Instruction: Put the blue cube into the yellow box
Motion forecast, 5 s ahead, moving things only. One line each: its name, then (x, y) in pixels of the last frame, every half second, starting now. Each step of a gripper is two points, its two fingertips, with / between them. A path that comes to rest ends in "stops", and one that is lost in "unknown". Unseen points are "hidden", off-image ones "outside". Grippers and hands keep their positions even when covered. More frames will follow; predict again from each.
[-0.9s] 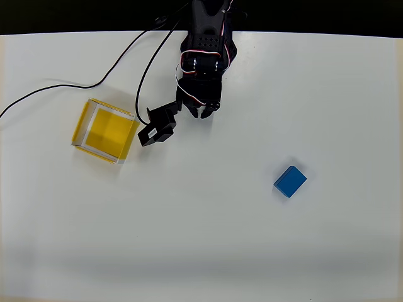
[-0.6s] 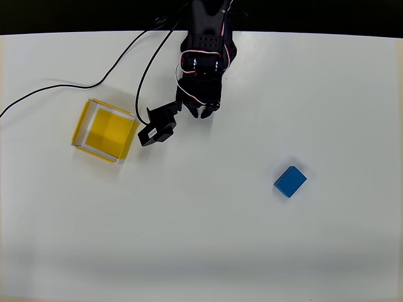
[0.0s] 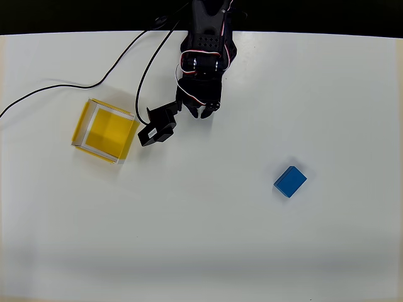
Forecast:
blue cube: (290, 182) (290, 182) (290, 182) (290, 182) (290, 182) (290, 182) (290, 182) (287, 184) (284, 185) (261, 193) (173, 176)
gripper: (197, 117)/(197, 117) (198, 124)/(205, 125) (213, 176)/(242, 183) (237, 202)/(272, 219) (268, 191)/(302, 215) (271, 182)/(302, 205) (282, 176)/(312, 197) (283, 174)/(302, 186) (284, 174)/(299, 180) (256, 189)/(273, 196) (167, 176)/(182, 187)

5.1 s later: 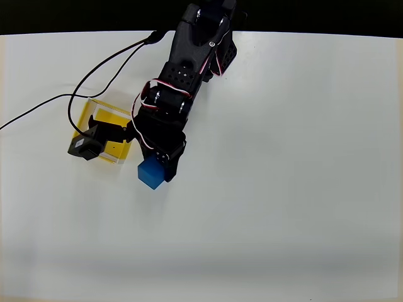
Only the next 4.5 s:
blue cube: (153, 171) (91, 134) (94, 136) (102, 138) stops
gripper: (150, 168)/(164, 180) (87, 131)/(97, 146) (92, 132)/(100, 146) (97, 128)/(112, 151) (80, 140)/(96, 161) (140, 158)/(145, 161) (192, 142)/(192, 142) (200, 125)/(200, 125) (198, 117)/(198, 117) (198, 117)/(198, 117)

